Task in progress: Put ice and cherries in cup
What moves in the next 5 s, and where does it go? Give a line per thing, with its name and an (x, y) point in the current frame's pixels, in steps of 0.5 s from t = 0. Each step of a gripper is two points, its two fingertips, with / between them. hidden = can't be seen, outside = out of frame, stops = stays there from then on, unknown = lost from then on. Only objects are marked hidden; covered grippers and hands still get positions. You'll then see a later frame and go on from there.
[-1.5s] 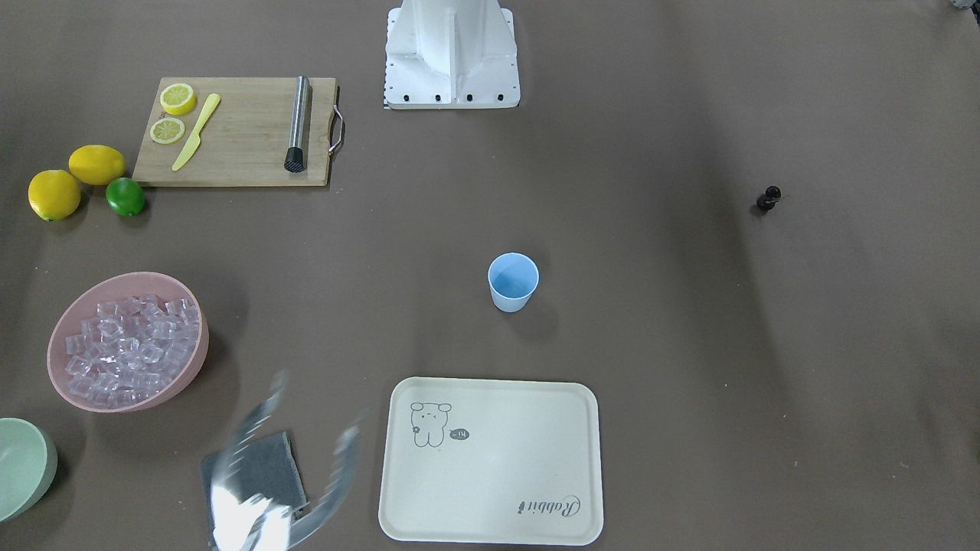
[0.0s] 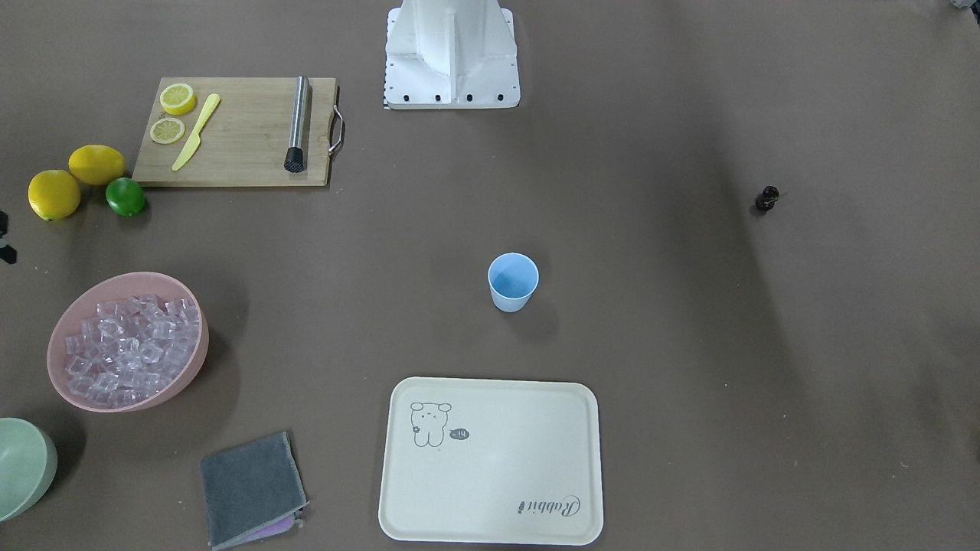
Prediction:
clear ice cube: (161, 331) (161, 331) (161, 331) (161, 331) (161, 331) (162, 332) (165, 334) (201, 323) (257, 304) (374, 274) (492, 244)
robot's right gripper: (5, 264)/outside (147, 274)/(81, 302) (178, 303)/(116, 331) (177, 316)/(123, 341) (174, 325)/(130, 344) (178, 332)/(151, 343) (178, 338)/(160, 345) (180, 342)/(164, 348) (274, 306)/(257, 311) (460, 256)/(445, 257) (514, 248)/(499, 250)

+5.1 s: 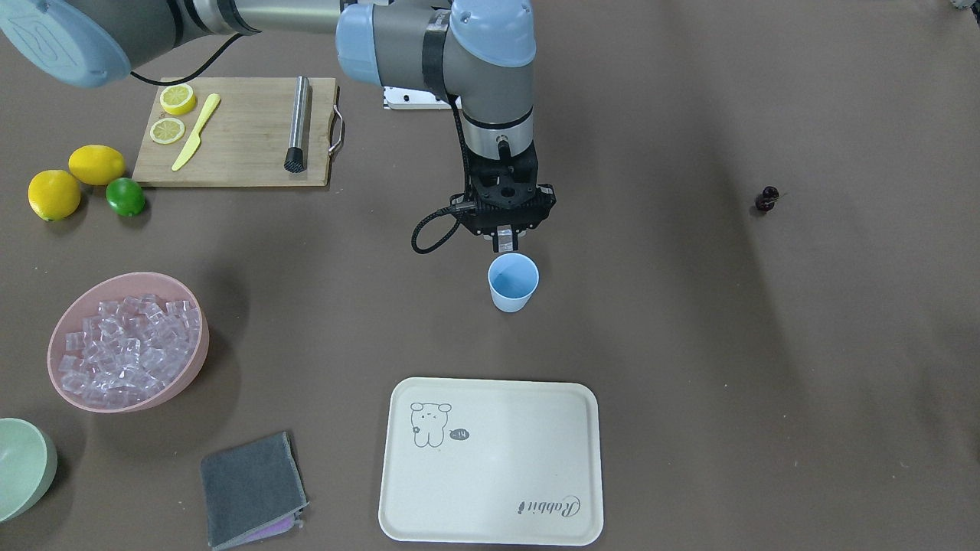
clear ice cube: (505, 240) (510, 259) (514, 277) (518, 291) stops
clear ice cube: (127, 346) (127, 346) (127, 346) (127, 346) (127, 346) (127, 346) (127, 346) (126, 345) (125, 344) (124, 343) (255, 302)
robot's right gripper: (515, 250)/(501, 252) (526, 253)/(498, 258) (479, 258)/(422, 270) (293, 288)/(233, 306) (174, 313)/(109, 334) (127, 328)/(59, 351) (138, 334)/(77, 356) (148, 332)/(95, 352) (142, 338)/(113, 350) (137, 342)/(119, 349) (239, 299)/(220, 305)

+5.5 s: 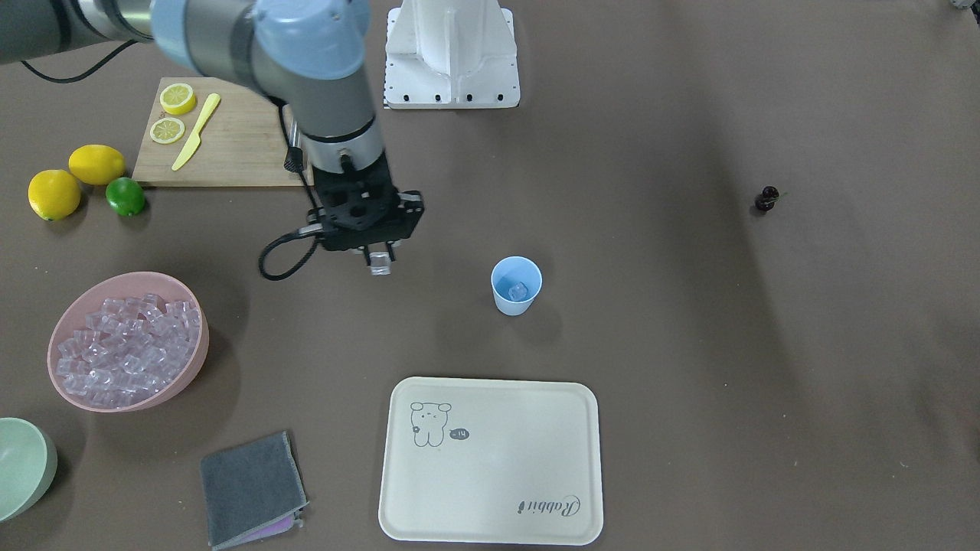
clear ice cube: (380, 263) (458, 262) (509, 267) (511, 281) (514, 289) stops
robot's right gripper: (429, 250)/(412, 254) (503, 252)/(487, 255) (517, 256)/(502, 260) (524, 254)/(492, 262) (440, 269)/(381, 288) (231, 331)/(162, 354) (157, 355)/(87, 377) (133, 365)/(66, 389) (124, 369)/(65, 394) (120, 374)/(89, 388) (133, 359)/(83, 382)

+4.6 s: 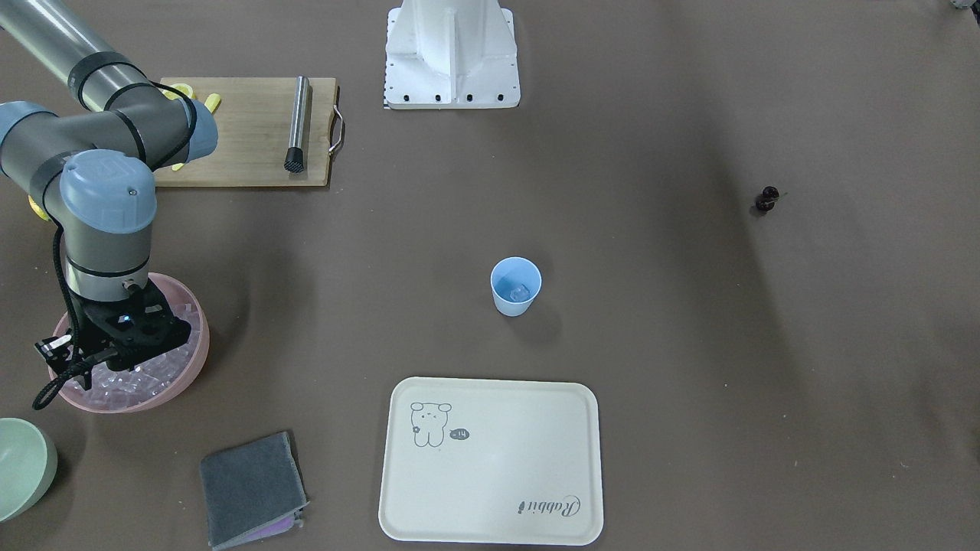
robot's right gripper: (127, 370)/(87, 387) (134, 356)/(83, 380) (132, 356)/(91, 375) (133, 354)/(97, 371) (131, 355)/(99, 371) (133, 355)/(102, 370) (120, 353)/(105, 360) (116, 346)/(95, 355) (135, 341)/(91, 361) (125, 347)/(94, 363) (119, 352)/(98, 363)

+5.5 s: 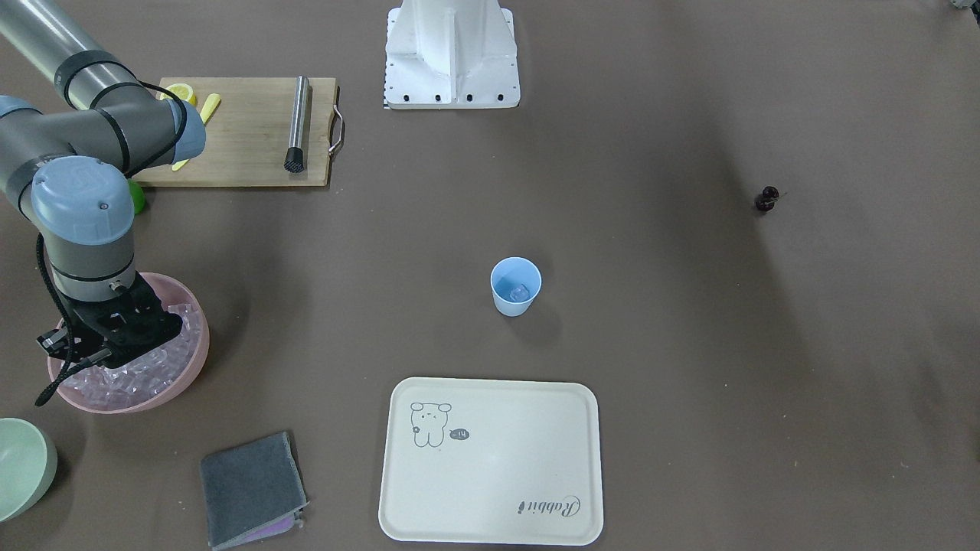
clear ice cube: hidden hidden hidden hidden (263, 298) (344, 271) (404, 266) (460, 270) (516, 272) (513, 284) (513, 285)
robot's right gripper: (120, 353)/(100, 363) (125, 357)/(101, 370) (130, 363)/(104, 378) (126, 347)/(104, 357) (300, 284)/(279, 291) (396, 249)/(377, 248) (413, 272)/(395, 269) (499, 273)/(481, 274) (537, 269)/(519, 271) (533, 276)/(503, 280) (448, 269)/(384, 276)

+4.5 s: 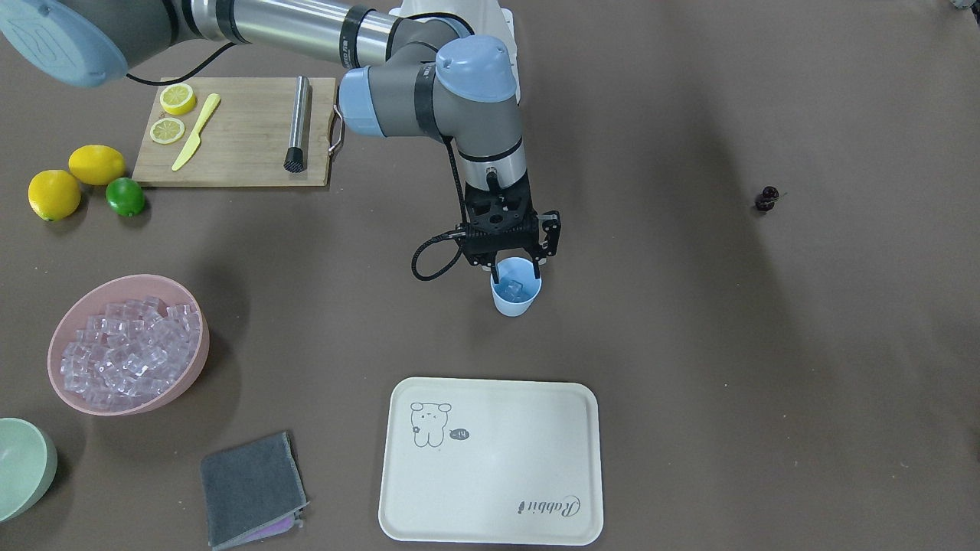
robot's left gripper: outside outside outside outside outside outside outside (962, 233)/(908, 223) (853, 231)/(804, 222) (822, 223)/(775, 213) (807, 206)/(765, 195)
robot's right gripper: (533, 276)/(503, 280) (443, 269)/(379, 276) (180, 266)/(106, 286) outside outside outside outside outside outside outside outside

